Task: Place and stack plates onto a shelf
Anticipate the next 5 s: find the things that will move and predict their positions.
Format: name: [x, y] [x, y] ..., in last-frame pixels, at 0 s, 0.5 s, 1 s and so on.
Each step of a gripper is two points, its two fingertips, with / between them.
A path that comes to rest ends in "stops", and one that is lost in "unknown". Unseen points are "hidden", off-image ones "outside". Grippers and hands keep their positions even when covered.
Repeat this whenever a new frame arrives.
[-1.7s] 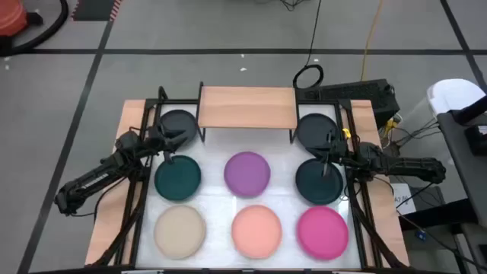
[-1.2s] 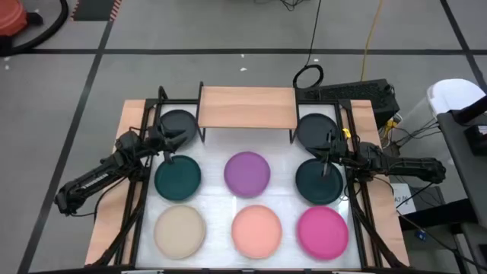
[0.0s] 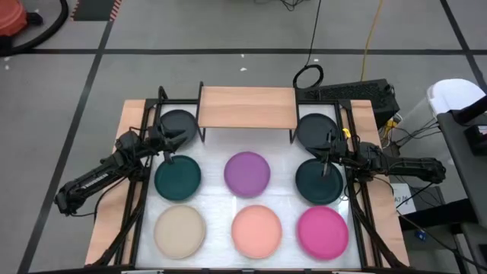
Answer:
robot's right gripper: [305, 149]/[305, 149] [305, 149]/[305, 149] [305, 149]/[305, 149] [305, 149]/[305, 149] [320, 136]/[320, 136] [324, 136]/[324, 136] [296, 138]/[296, 138] [281, 143]/[281, 143] [279, 144]/[280, 140] [266, 165]/[267, 157] [263, 192]/[261, 183]

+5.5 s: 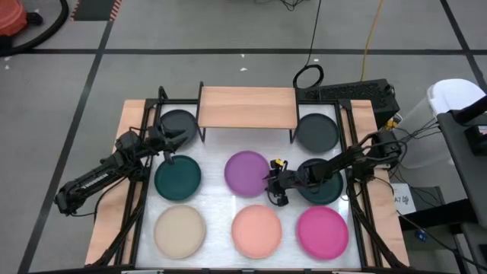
purple plate: [247, 174] [258, 152] [265, 112] [261, 97] [261, 100] [263, 103] stops
robot's right gripper: [262, 187]/[261, 179] [253, 180]/[253, 180] [266, 127]/[266, 127] [254, 117]/[254, 117] [254, 120]/[254, 120] [256, 122]/[256, 122] [255, 127]/[257, 122] [258, 124]/[260, 119] [265, 131]/[267, 124] [266, 147]/[267, 140] [273, 146]/[275, 140]

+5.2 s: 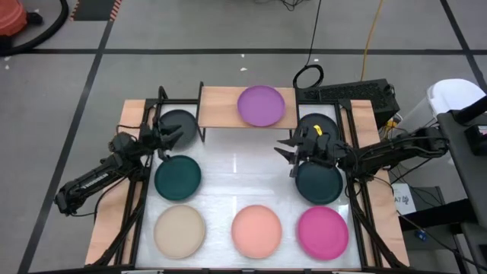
dark gray plate: [177, 129] [177, 129] [177, 129] [177, 129] [177, 129] [177, 129] [177, 129] [176, 128] [176, 127] [176, 126] [195, 112]
robot's left gripper: [181, 126]/[183, 133] [170, 119]/[170, 125] [166, 117]/[167, 124] [161, 113]/[161, 121] [171, 116]/[173, 122] [182, 126]/[186, 131] [185, 130]/[190, 134] [186, 133]/[192, 137] [187, 137]/[192, 142] [185, 139]/[189, 143] [182, 123]/[182, 124]

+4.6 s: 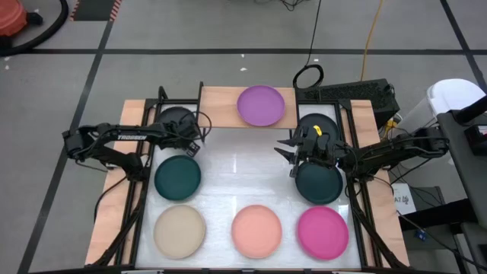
dark gray plate: [176, 126] [200, 109] [224, 92] [249, 92] [260, 102] [261, 104] [267, 109] [272, 107] [268, 107] stops
robot's left gripper: [184, 138]/[187, 140] [181, 116]/[182, 116] [214, 94]/[214, 94] [249, 118]/[249, 118] [251, 122]/[251, 123] [251, 122]/[251, 123] [256, 126]/[255, 126] [259, 124]/[259, 124] [257, 122]/[256, 123] [256, 111]/[254, 118] [248, 106]/[248, 113]
robot's right gripper: [275, 147]/[276, 141] [275, 147]/[276, 141] [278, 137]/[282, 131] [302, 131]/[306, 125] [299, 134]/[303, 128] stops

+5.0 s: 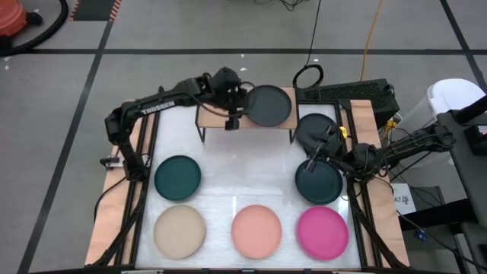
magenta plate: [323, 233] [323, 233] [323, 233] [323, 233] [323, 233] [323, 233] [316, 236] [294, 228] [276, 115] [264, 97] [269, 103]
robot's left gripper: [248, 106]/[248, 113] [233, 101]/[235, 109] [220, 115]/[222, 123] [210, 109]/[214, 117] stops
robot's right gripper: [298, 137]/[301, 131] [293, 147]/[296, 141] [290, 157]/[291, 151] [281, 154]/[283, 147] [299, 204]/[298, 199] [304, 216]/[302, 211] [305, 215]/[304, 213] [290, 199]/[290, 199] [304, 103]/[304, 103] [286, 83]/[286, 83] [290, 90]/[290, 90]

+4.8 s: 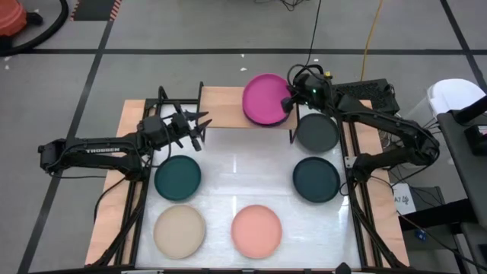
magenta plate: [268, 99] [270, 110] [272, 110] [272, 104] stops
green plate: [177, 178] [177, 178] [177, 178] [177, 178] [177, 178] [177, 178] [177, 178] [177, 178] [176, 178] [181, 167] [200, 167]
robot's left gripper: [209, 112]/[212, 119] [209, 113]/[212, 119] [209, 113]/[212, 119] [209, 113]/[212, 120] [212, 121]/[215, 129] [207, 150]/[208, 157] [195, 171]/[197, 177] [200, 177]/[203, 183] [198, 179]/[202, 184] [198, 181]/[200, 186] [204, 187]/[204, 188]
robot's right gripper: [288, 86]/[288, 86] [289, 95]/[289, 95] [290, 96]/[294, 93] [292, 90]/[296, 86] [282, 110]/[284, 105] [278, 135]/[279, 130] [282, 140]/[283, 134] stops

